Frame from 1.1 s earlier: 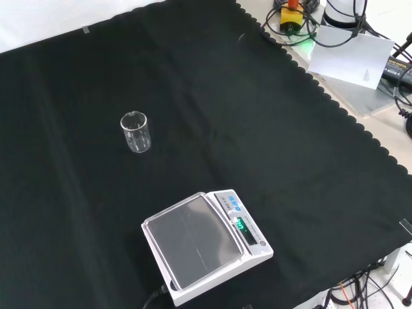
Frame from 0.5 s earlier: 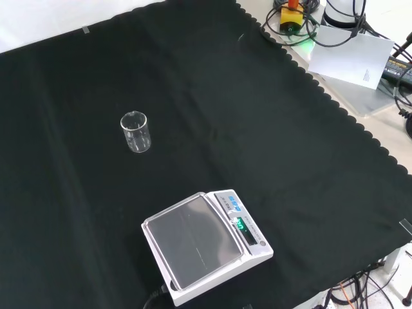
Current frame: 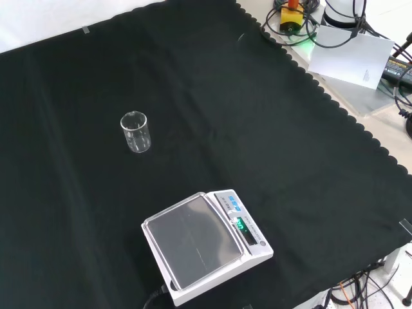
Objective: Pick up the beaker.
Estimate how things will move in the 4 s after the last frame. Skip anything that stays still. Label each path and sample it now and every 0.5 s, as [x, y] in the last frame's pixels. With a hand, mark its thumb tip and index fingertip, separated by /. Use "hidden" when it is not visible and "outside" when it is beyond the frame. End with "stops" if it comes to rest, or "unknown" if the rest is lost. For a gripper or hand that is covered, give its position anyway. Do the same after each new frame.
white five-fingered robot hand: outside outside [192, 48]/[124, 21] [165, 89]/[99, 69] [159, 112]/[94, 96] [155, 127]/[93, 115] [154, 134]/[95, 124] [154, 141]/[99, 134] [153, 141]/[110, 136]

